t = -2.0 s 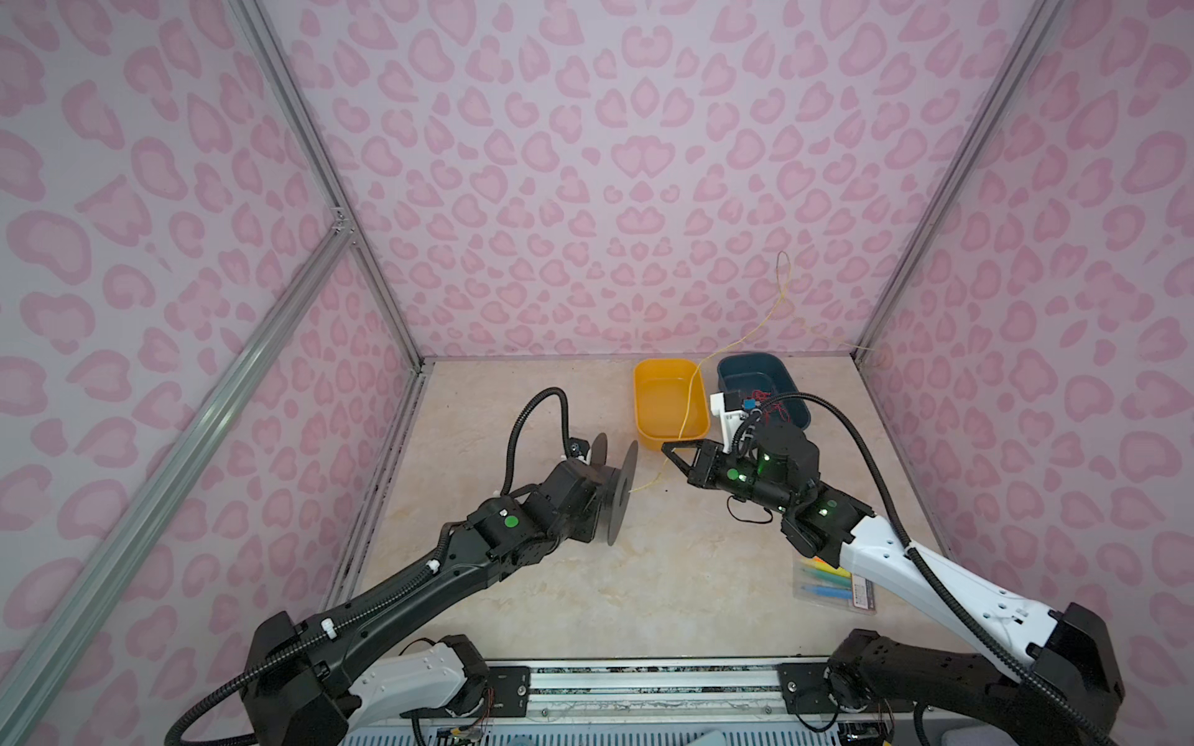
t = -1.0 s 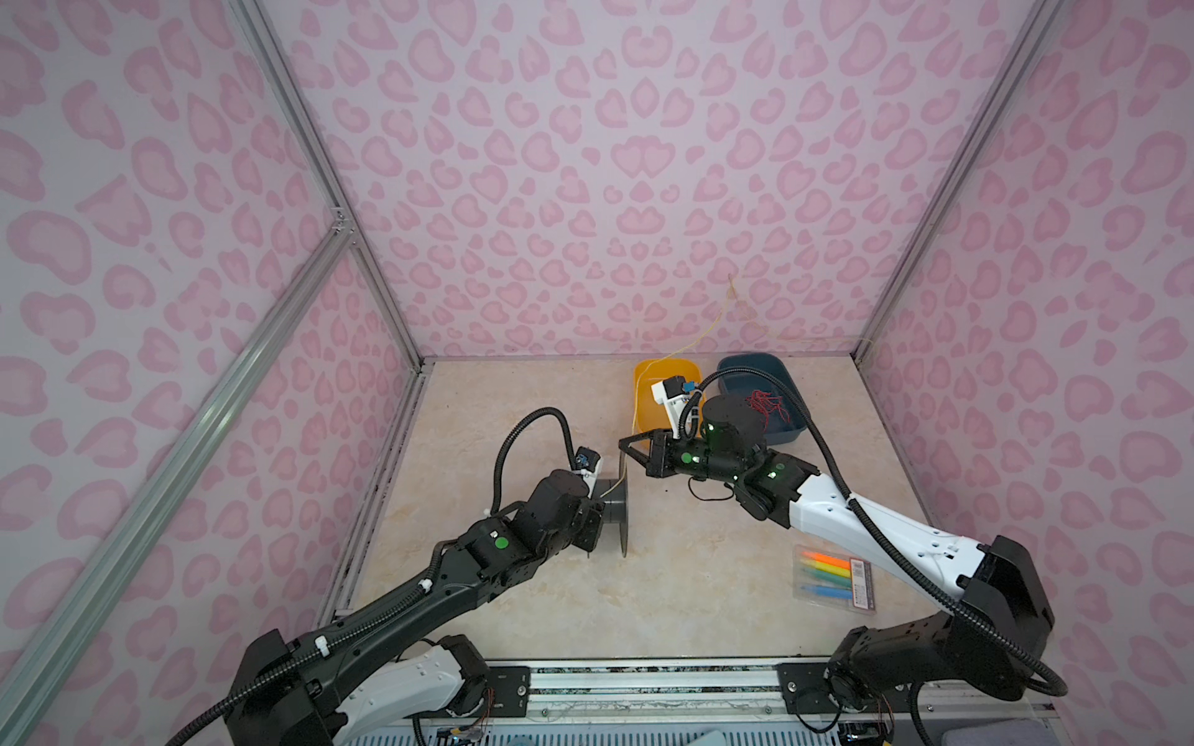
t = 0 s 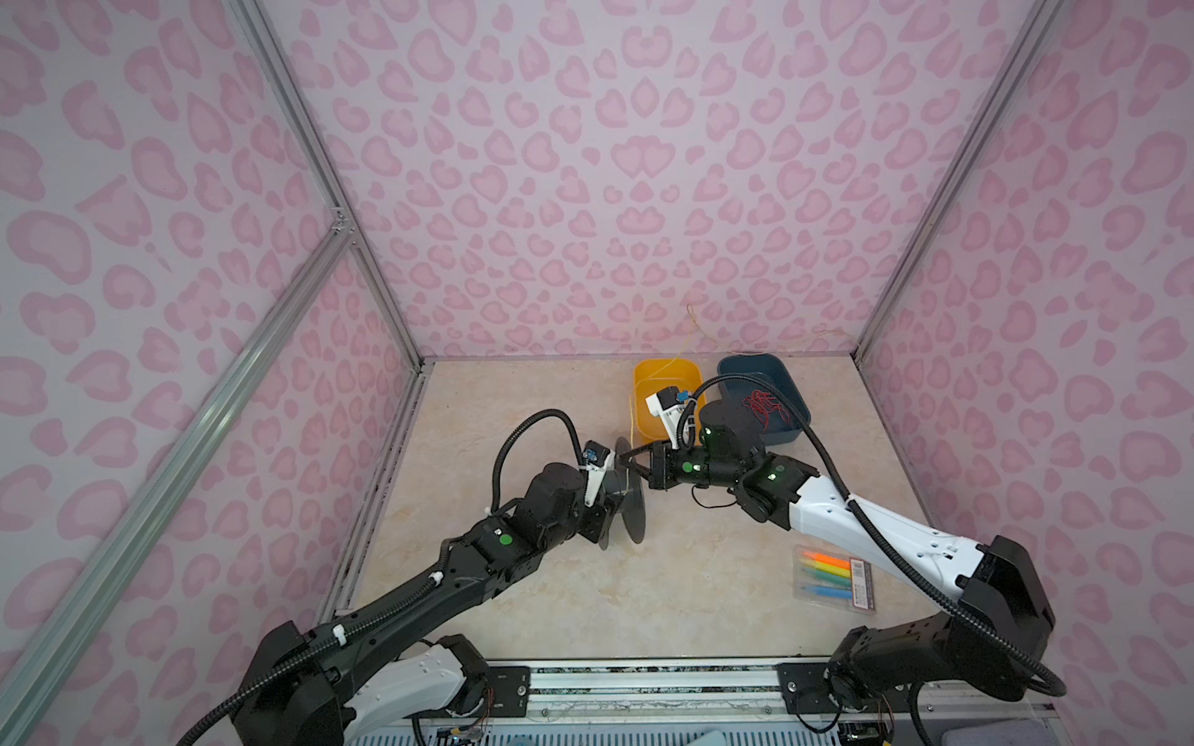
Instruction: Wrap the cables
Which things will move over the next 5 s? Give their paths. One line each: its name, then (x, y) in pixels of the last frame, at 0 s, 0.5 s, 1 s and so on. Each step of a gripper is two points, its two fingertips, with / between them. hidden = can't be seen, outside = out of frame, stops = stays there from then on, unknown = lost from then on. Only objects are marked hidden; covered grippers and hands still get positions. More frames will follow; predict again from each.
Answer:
grey spool: (621, 494) (624, 492) (622, 488) (617, 487) (616, 489) (616, 496) (615, 503) (613, 509) (612, 511) (609, 508) (595, 498)
robot's left gripper: (598, 484)/(622, 498) (607, 479)/(614, 483) (605, 479)/(618, 485) (596, 476)/(619, 487) (587, 464)/(616, 478) (579, 472)/(610, 485) (595, 485)/(624, 497) (593, 481)/(614, 489) (599, 483)/(605, 485) (597, 481)/(599, 482) (582, 474)/(585, 475)
robot's right gripper: (620, 459)/(621, 458) (628, 447)/(629, 447) (631, 445)/(632, 445) (627, 439)/(628, 438) (613, 440)/(614, 440) (603, 446)/(604, 446) (599, 443)/(600, 443) (597, 448)/(598, 448) (598, 450)/(598, 450) (603, 445)/(604, 446) (665, 407)/(677, 410)

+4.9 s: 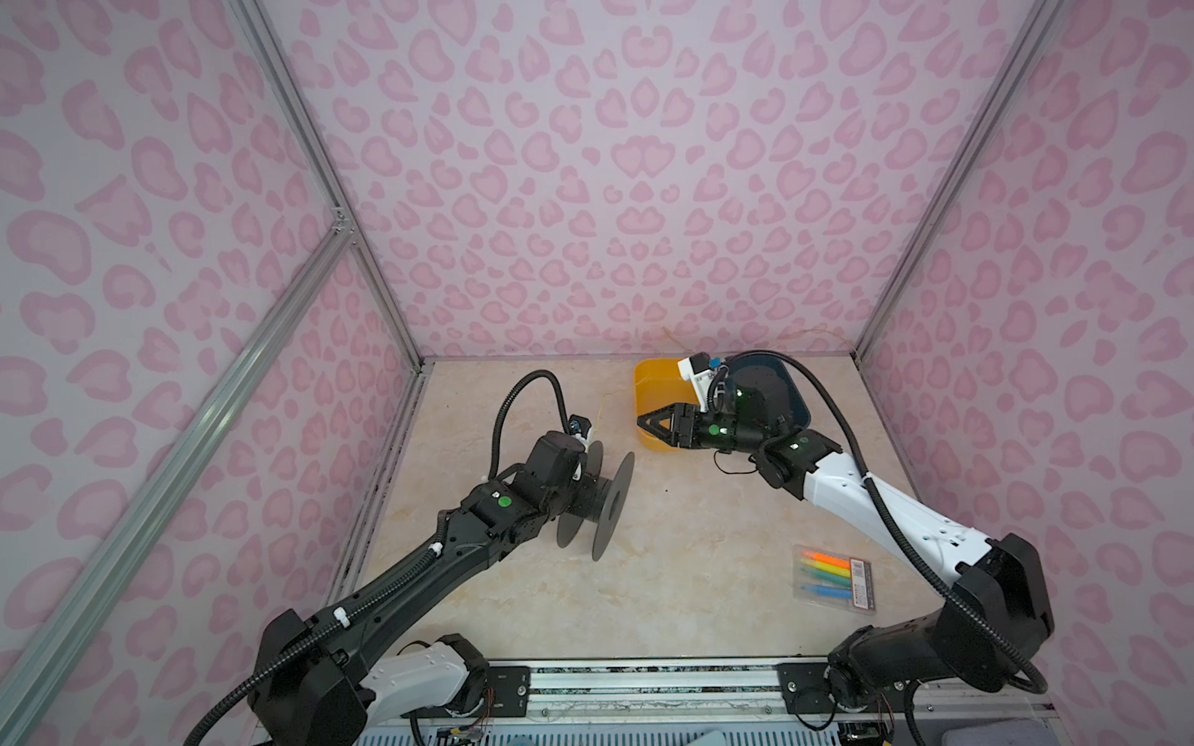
grey spool: (595, 498) (595, 498) (597, 500) (595, 505) (593, 507) (593, 503) (596, 501) (600, 504) (596, 503) (577, 491) (556, 480)
thin yellow cable: (687, 369) (687, 369) (687, 367) (687, 366) (687, 366) (687, 363) (687, 363) (688, 358) (690, 339) (688, 333) (704, 366)
robot's left gripper: (583, 475)/(586, 476) (582, 473)/(585, 474) (585, 475)/(588, 476) (584, 479)/(587, 480) (583, 481)/(585, 482) (581, 477)/(583, 478) (586, 473)/(588, 474) (596, 479)/(598, 480) (589, 476)/(592, 477) (567, 462)/(570, 463) (543, 457)/(546, 458)
robot's right gripper: (639, 420)/(651, 421) (786, 375)/(802, 392) (802, 341)/(814, 363) (790, 330)/(796, 345) (794, 327)/(795, 327) (794, 330)/(796, 344) (799, 327)/(801, 338) (799, 326)/(799, 327) (803, 287)/(802, 288) (785, 265)/(785, 265) (800, 304)/(800, 304)

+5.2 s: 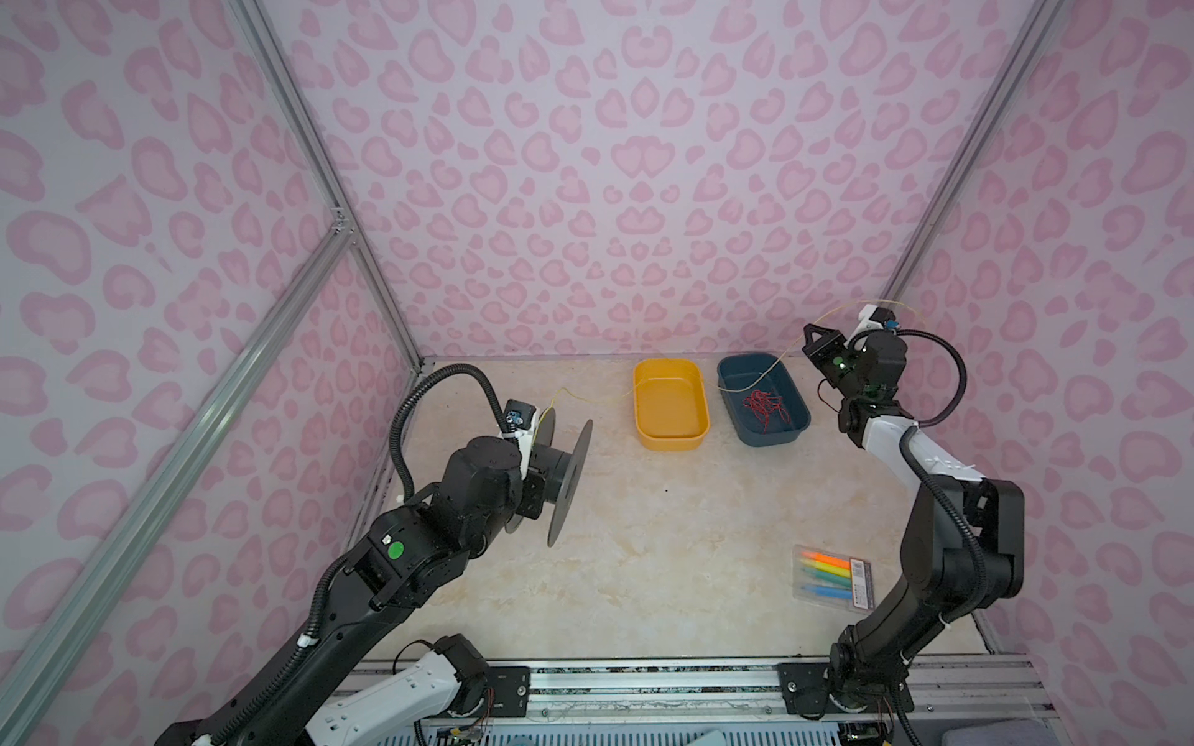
grey spool: (549, 476) (531, 418) (519, 370) (495, 325) (494, 315) (506, 337) (512, 368) (530, 408) (547, 460) (552, 507) (541, 522)
thin yellow cable: (716, 386) (723, 409) (715, 417) (701, 431) (711, 433) (749, 382) (800, 298) (821, 268) (816, 278) (792, 299) (757, 325)
robot's left gripper: (531, 452)/(534, 453) (504, 396)/(507, 397) (489, 355)/(492, 355) (470, 308)/(473, 308) (469, 302)/(472, 301) (478, 318)/(480, 318) (490, 355)/(492, 355) (505, 385)/(507, 385) (542, 443)/(544, 444) (543, 477)/(546, 479) (535, 492)/(538, 494)
robot's right gripper: (806, 327)/(806, 327) (784, 375)/(785, 375) (747, 392)/(749, 393) (717, 433)/(719, 433) (730, 441)/(731, 440) (743, 385)/(744, 385) (836, 246)/(837, 246) (889, 170)/(890, 171) (880, 148)/(881, 149) (861, 154)/(862, 155) (822, 188)/(823, 188)

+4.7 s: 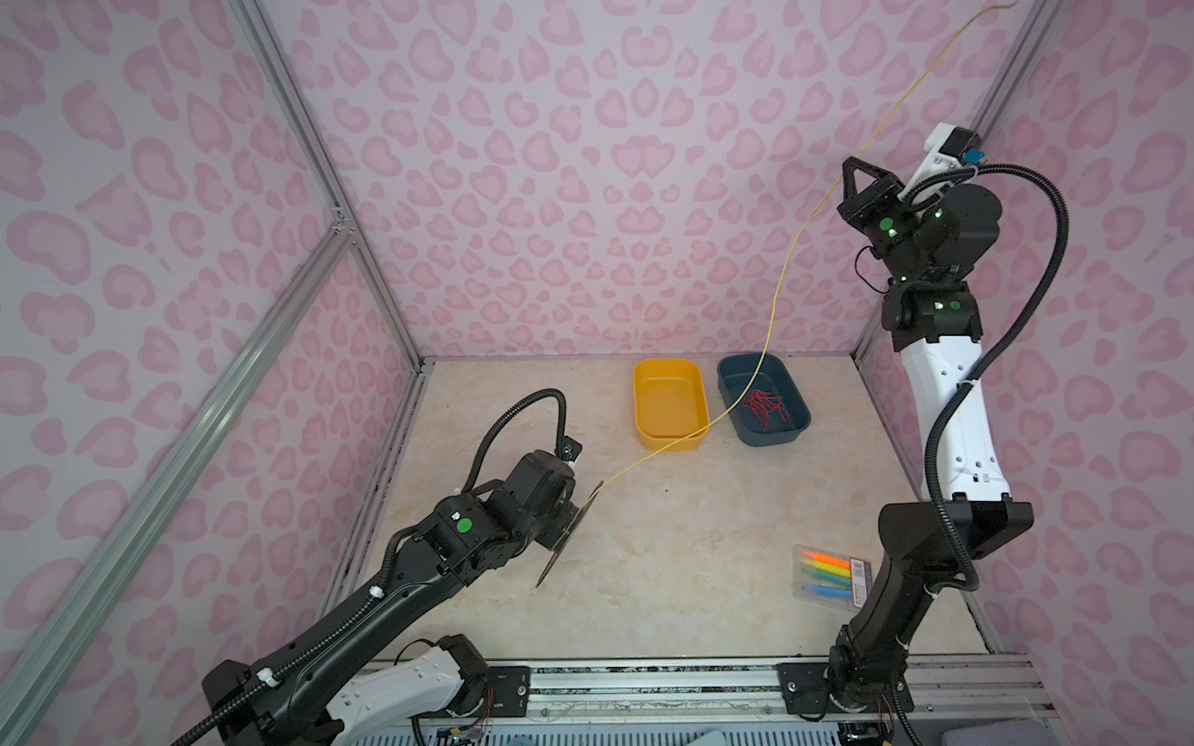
grey spool: (552, 524) (534, 521) (531, 492) (536, 442) (553, 365) (541, 282) (518, 251) (507, 276) (509, 314) (522, 347) (540, 378)
thin yellow cable: (778, 310) (744, 334) (719, 352) (705, 360) (699, 354) (675, 350) (651, 369) (635, 399) (633, 413) (655, 389) (671, 347)
robot's left gripper: (547, 493)/(550, 494) (525, 490)/(528, 492) (508, 462)/(511, 463) (505, 417)/(508, 419) (511, 348)/(515, 350) (500, 247)/(504, 247) (481, 237)/(484, 236) (476, 262)/(478, 261) (485, 308)/(487, 308) (501, 337)/(503, 337) (527, 362)/(530, 362)
robot's right gripper: (848, 161)/(848, 162) (810, 203)/(811, 204) (781, 258)/(782, 258) (787, 312)/(788, 313) (790, 372)/(792, 372) (781, 408)/(782, 409) (761, 452)/(763, 452) (707, 495)/(709, 495) (681, 490)/(683, 490) (720, 425)/(722, 424) (712, 346)/(714, 345)

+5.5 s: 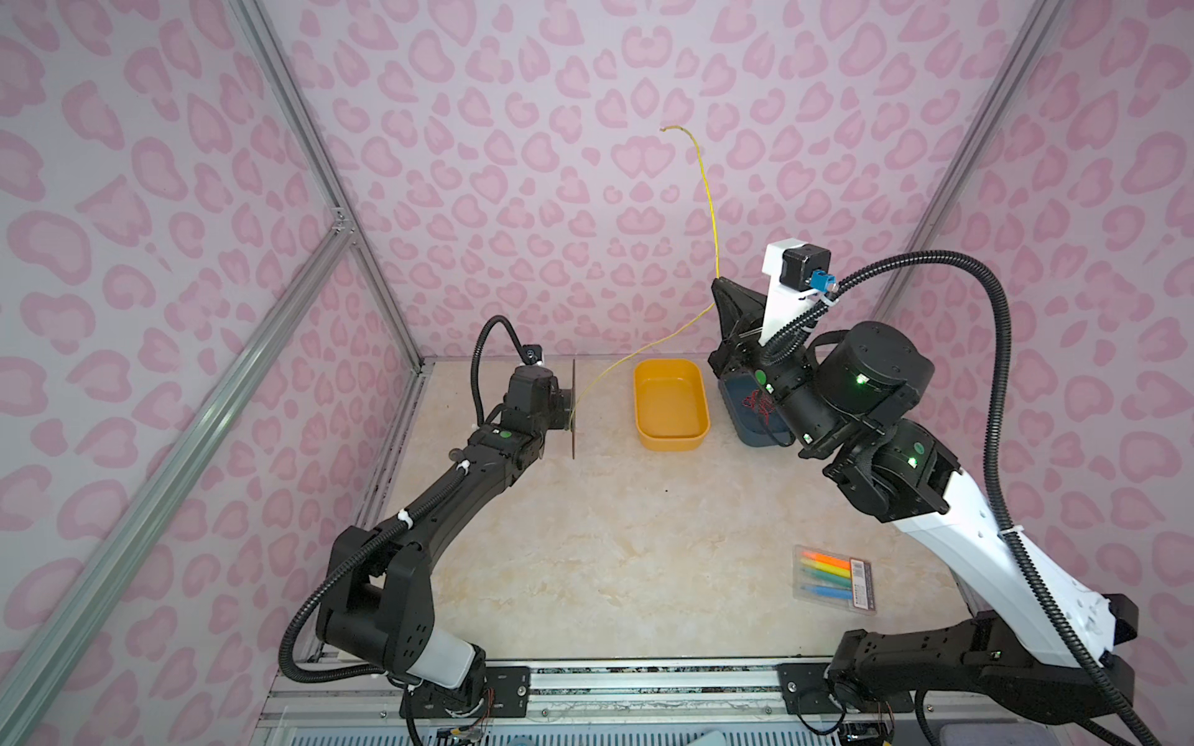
grey spool: (558, 408) (569, 444) (575, 483) (577, 486) (569, 405) (548, 387) (530, 375) (527, 379) (528, 384) (530, 389) (544, 407)
thin yellow cable: (675, 308) (660, 304) (688, 387) (647, 549) (647, 569) (637, 511) (623, 477) (623, 477) (625, 478) (628, 477) (649, 426)
robot's left gripper: (539, 392)/(542, 392) (544, 421)/(547, 421) (562, 465)/(565, 466) (566, 483)/(569, 484) (554, 385)/(556, 385) (536, 368)/(538, 368) (514, 354)/(516, 354) (511, 360)/(513, 360) (512, 362)/(515, 362) (514, 366)/(516, 366) (527, 385)/(530, 385)
robot's right gripper: (714, 283)/(716, 283) (697, 258)/(699, 258) (723, 230)/(725, 230) (732, 241)/(733, 241) (745, 310)/(754, 311) (720, 417)/(740, 416) (719, 460)/(745, 452) (701, 523)/(727, 505) (695, 526)/(708, 520) (700, 510)/(701, 510) (672, 395)/(673, 395)

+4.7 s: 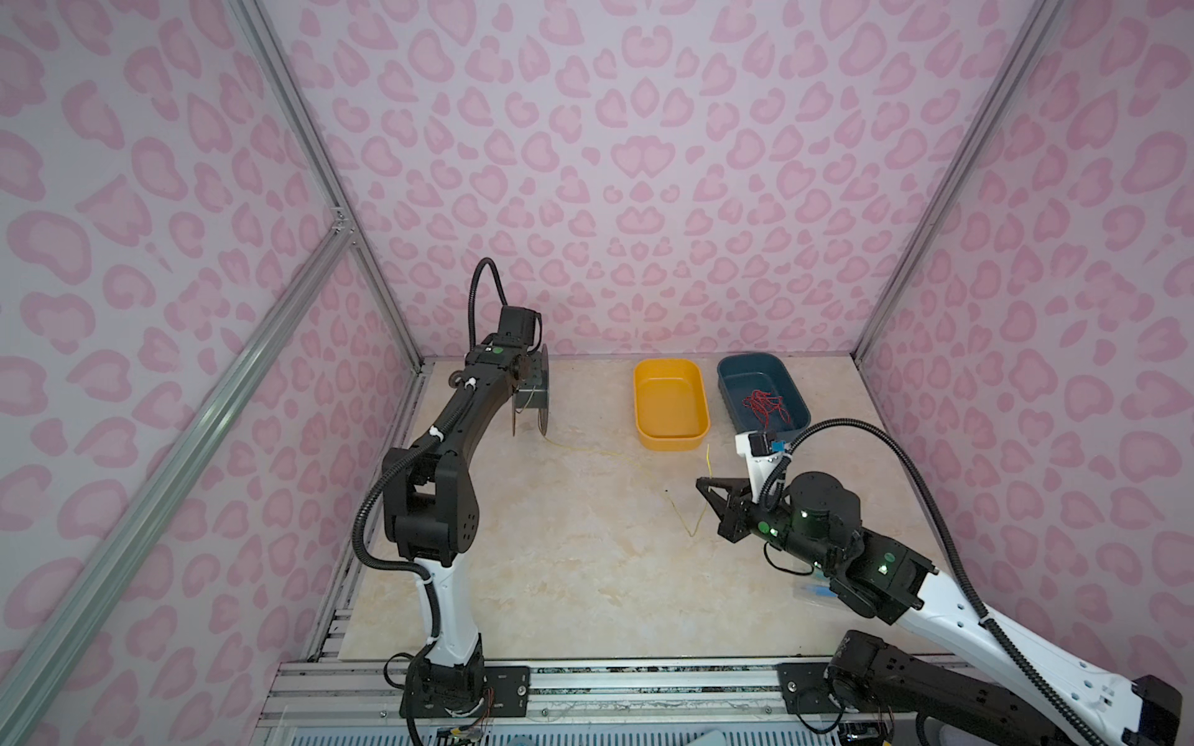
grey spool: (530, 392) (556, 420) (571, 466) (568, 505) (565, 513) (569, 460) (566, 380) (544, 348) (547, 364) (562, 382) (569, 412)
thin yellow cable: (631, 474) (666, 384) (690, 366) (697, 389) (690, 420) (674, 430) (649, 434) (615, 450) (618, 466) (647, 455) (668, 438)
robot's left gripper: (515, 369)/(518, 369) (544, 400)/(546, 400) (561, 444)/(563, 445) (565, 484)/(567, 485) (559, 485)/(562, 486) (545, 434)/(547, 436) (540, 355)/(542, 355) (514, 331)/(517, 331) (520, 356)/(523, 356) (538, 366)/(540, 366) (554, 397)/(556, 397)
robot's right gripper: (697, 483)/(698, 483) (691, 295)/(693, 294) (695, 219)/(697, 219) (714, 213)/(715, 213) (732, 260)/(733, 260) (742, 330)/(743, 330) (714, 393)/(715, 393) (674, 454)/(675, 454) (680, 478)/(681, 477) (698, 478)/(699, 477) (713, 425)/(714, 424)

